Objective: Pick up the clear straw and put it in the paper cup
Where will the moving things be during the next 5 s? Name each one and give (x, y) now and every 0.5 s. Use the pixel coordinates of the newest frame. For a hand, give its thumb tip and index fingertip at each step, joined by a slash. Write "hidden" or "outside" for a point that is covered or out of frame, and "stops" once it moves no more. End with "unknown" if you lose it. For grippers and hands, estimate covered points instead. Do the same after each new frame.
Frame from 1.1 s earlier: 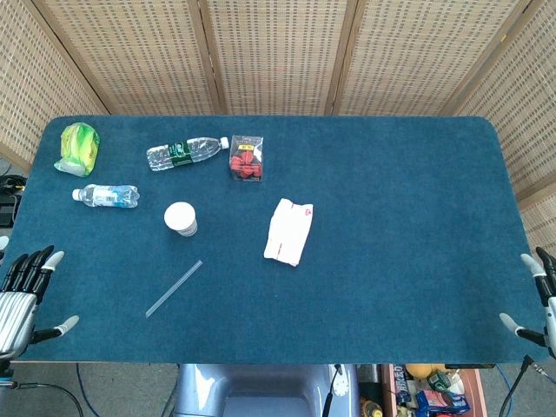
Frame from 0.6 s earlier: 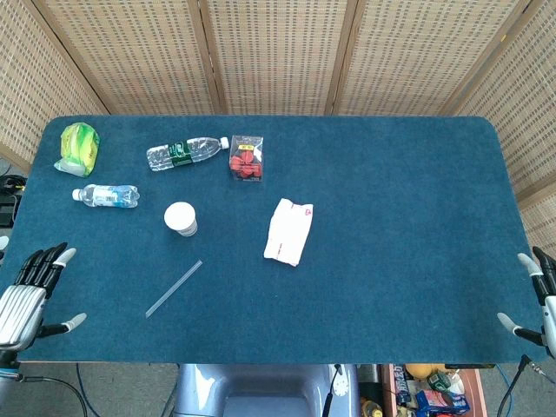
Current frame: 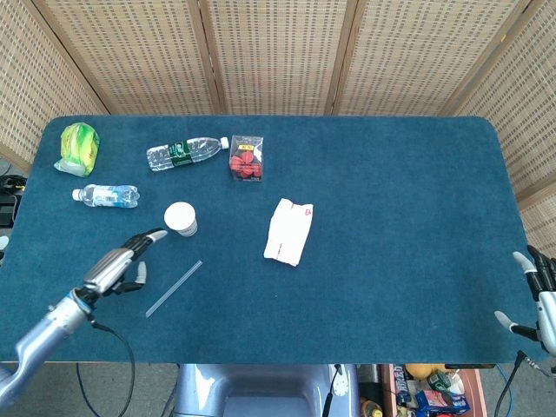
clear straw: (174, 288) (174, 288) hidden hidden (179, 301) (181, 305) (181, 306) (181, 306) (181, 306) (181, 304) (182, 301)
left robot hand: (142, 263)/(166, 232) (173, 271)/(197, 245) (188, 280)/(212, 255) (198, 294)/(224, 271) (203, 311)/(232, 289) (203, 324)/(234, 302) (201, 315)/(224, 293) (199, 304)/(212, 289) (204, 312)/(213, 299) (208, 313)/(214, 304) (212, 312)/(214, 306)

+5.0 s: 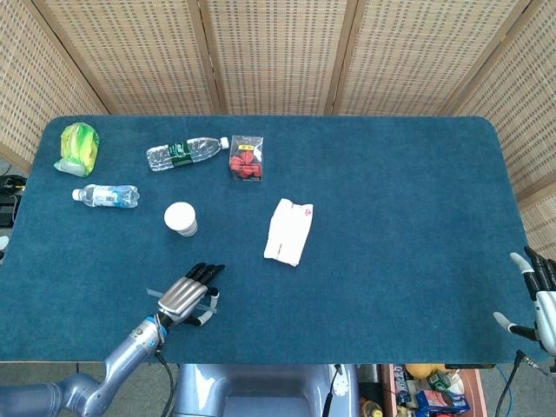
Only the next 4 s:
clear straw: (182, 301) (183, 297) (172, 255) (153, 206) (161, 197) (178, 201) (195, 206) (194, 210) (192, 214)
left robot hand: (212, 312)/(214, 307) (213, 308)/(213, 304) (194, 260)/(192, 256) (161, 203)/(158, 198) (163, 185)/(158, 181) (179, 190)/(174, 183) (182, 203)/(166, 158) (140, 236)/(128, 188) (98, 269)/(90, 218)

